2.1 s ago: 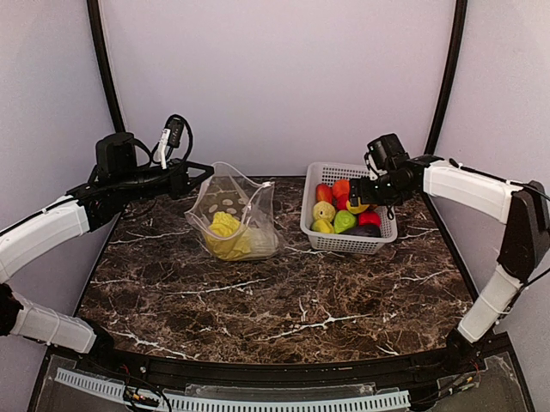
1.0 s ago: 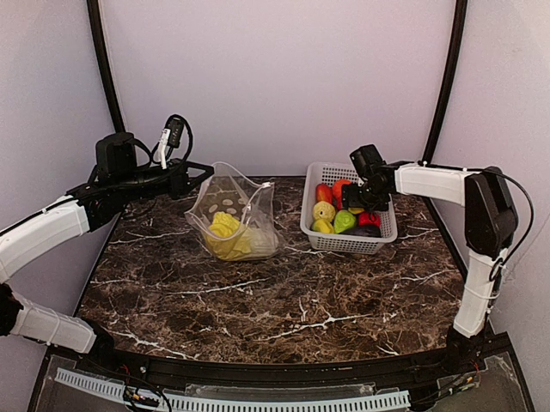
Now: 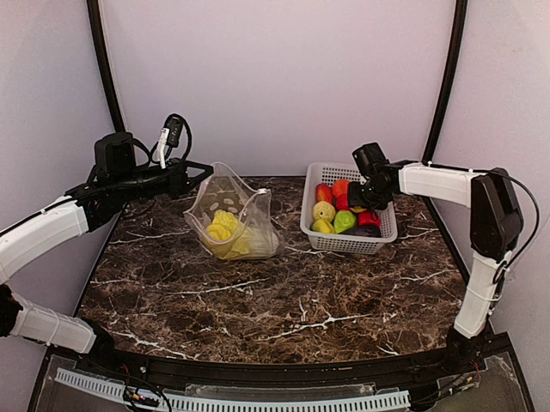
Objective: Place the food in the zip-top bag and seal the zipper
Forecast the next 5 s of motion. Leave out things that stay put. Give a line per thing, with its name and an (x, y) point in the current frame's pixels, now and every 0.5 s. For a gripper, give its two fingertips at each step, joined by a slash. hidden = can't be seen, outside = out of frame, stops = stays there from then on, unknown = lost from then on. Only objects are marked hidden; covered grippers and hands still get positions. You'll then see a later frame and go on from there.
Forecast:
yellow and white cabbage: (239, 238) (239, 238) (238, 238) (238, 238) (237, 239) (234, 241) (229, 243) (229, 244) (227, 243) (223, 241) (223, 241)
yellow lemon: (358, 203) (353, 177) (315, 167) (260, 186) (223, 198) (236, 202) (232, 205) (233, 217) (239, 228) (248, 239) (250, 241)
right gripper: (351, 205)/(360, 197) (347, 183)/(353, 173) (309, 174)/(322, 164) (256, 195)/(270, 176) (215, 206)/(233, 189) (226, 208)/(240, 194) (220, 209)/(238, 196) (222, 211)/(241, 200) (258, 206)/(271, 194) (323, 198)/(329, 184) (348, 207)/(353, 194)

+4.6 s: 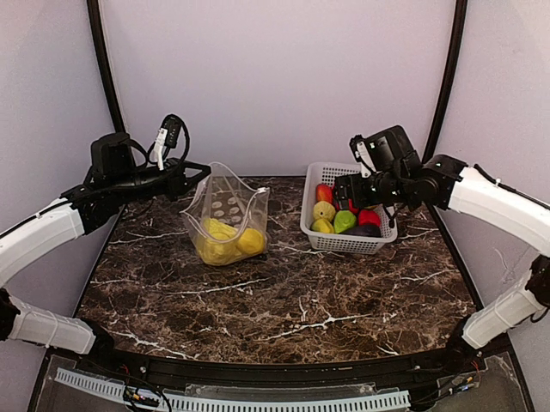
red bell pepper: (369, 221) (369, 221) (369, 221) (369, 221) (370, 220) (371, 217) (374, 204) (329, 177) (269, 174) (223, 198) (221, 203)
right gripper: (336, 197)/(340, 182) (351, 210)/(356, 197) (359, 217)/(370, 208) (360, 219)/(377, 213) (360, 218)/(379, 215) (361, 214)/(380, 210) (366, 198)/(381, 194) (329, 175)/(341, 166) (274, 177)/(285, 162) (223, 202)/(238, 185) (214, 206)/(232, 193)

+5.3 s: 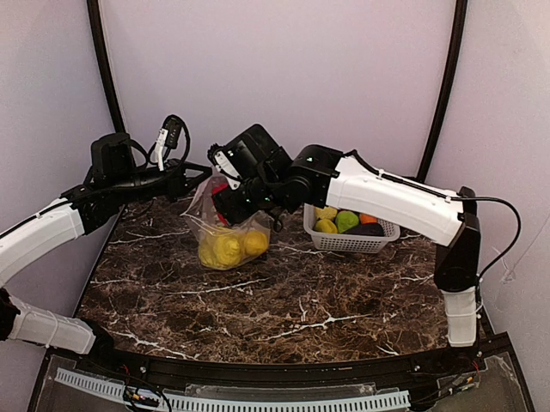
red bell pepper: (225, 203) (232, 213) (238, 221) stops
purple eggplant: (363, 232) (363, 232) (363, 232) (363, 232) (363, 232) (363, 232) (370, 233) (378, 233) (372, 234) (367, 233) (368, 233)
white plastic basket: (351, 208) (351, 208) (351, 208) (351, 208) (351, 208) (351, 208) (355, 209) stops
yellow-green citrus fruit: (326, 228) (326, 228) (326, 228) (326, 228) (326, 228) (326, 228) (333, 231) (341, 234) (339, 232) stops
right gripper: (216, 206)/(235, 195) (214, 211)/(236, 200) (215, 210)/(238, 199) (271, 201)/(285, 188) (338, 196)/(340, 180) (354, 219)/(365, 207) (361, 221)/(379, 216) (369, 222)/(393, 224) (366, 226)/(390, 230) (362, 223)/(386, 229) (367, 213)/(391, 222)

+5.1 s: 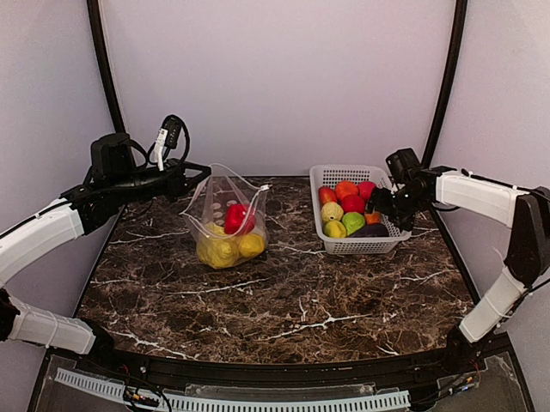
purple eggplant: (369, 233) (367, 233) (362, 233) (365, 220) (377, 193) (339, 171) (254, 171) (224, 182) (226, 199) (220, 217) (218, 221)
right gripper: (368, 210)/(393, 220) (362, 215)/(387, 229) (359, 223)/(379, 232) (365, 209)/(380, 215) (375, 184)/(385, 177) (333, 153)/(348, 144) (242, 157)/(266, 146) (211, 176)/(232, 165) (216, 199)/(236, 186) (211, 219)/(230, 206) (204, 212)/(231, 202)

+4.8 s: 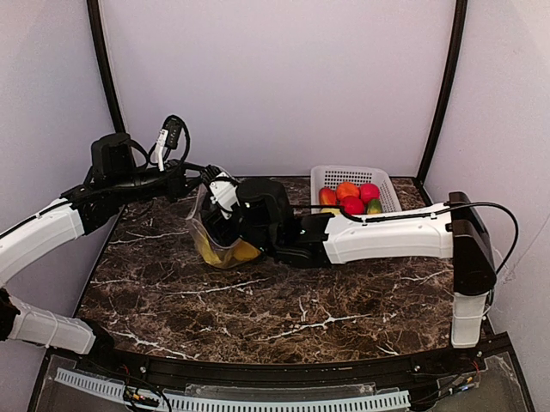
clear zip-top bag: (229, 220) (229, 219) (229, 218) (229, 218) (229, 218) (229, 218) (230, 217) (234, 217) (235, 217) (235, 216) (243, 205)
yellow and white cabbage: (219, 247) (219, 248) (219, 248) (219, 248) (219, 248) (219, 248) (220, 249) (225, 251) (227, 251) (227, 251) (236, 242)
yellow lemon: (247, 249) (249, 250) (249, 250) (249, 250) (249, 250) (249, 250) (252, 248) (255, 244) (257, 243) (257, 243) (264, 241)
red bell pepper: hidden (247, 225) (247, 224) (247, 223) (247, 223) (247, 223) (247, 221) (248, 217) (249, 216) (250, 216) (264, 215)
purple eggplant: (217, 220) (221, 222) (221, 223) (222, 223) (222, 223) (222, 222) (224, 222) (227, 219) (228, 218) (229, 217) (239, 209)
left gripper: (211, 169)/(211, 173) (211, 169)/(211, 173) (211, 169)/(211, 173) (211, 169)/(211, 173) (211, 169)/(211, 173) (211, 169)/(211, 173) (212, 170)/(211, 174) (203, 198)/(202, 202) (197, 212)/(196, 216) (194, 212)/(194, 216) (195, 178)/(195, 183)
right gripper: (205, 221)/(230, 210) (204, 194)/(231, 186) (247, 188)/(263, 180) (261, 188)/(270, 179) (249, 193)/(256, 185) (252, 187)/(255, 183) (256, 181)/(257, 178) (258, 174)/(259, 171) (259, 173)/(260, 169) (259, 173)/(260, 169) (271, 154)/(272, 151)

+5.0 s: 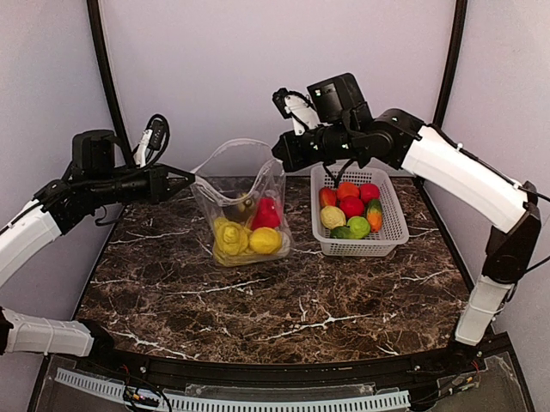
clear zip-top bag: (244, 204) (247, 214) (245, 215) stops
yellow and white cabbage: (237, 241) (235, 246) (232, 248) (229, 249) stops
yellow lemon: (265, 240) (256, 255) (254, 256) (253, 257) stops
red bell pepper: (266, 215) (263, 232) (260, 232) (257, 233) stops
purple eggplant: (240, 209) (241, 217) (239, 219) (236, 220) stops
light green pear: (357, 227) (357, 227) (357, 227) (357, 227) (357, 228) (357, 229) (358, 227) (358, 212) (349, 181) (294, 154) (247, 161)
left gripper: (195, 176)/(195, 180) (210, 174)/(210, 178) (204, 177)/(204, 180) (199, 179)/(199, 183) stops
right gripper: (272, 153)/(273, 149) (286, 177)/(287, 174) (315, 180)/(318, 173) (342, 188)/(348, 177) (345, 203)/(355, 196) (346, 218)/(363, 215) (348, 222)/(367, 222) (348, 205)/(365, 203) (335, 172)/(349, 166) (277, 153)/(297, 141) (230, 167)/(252, 148)

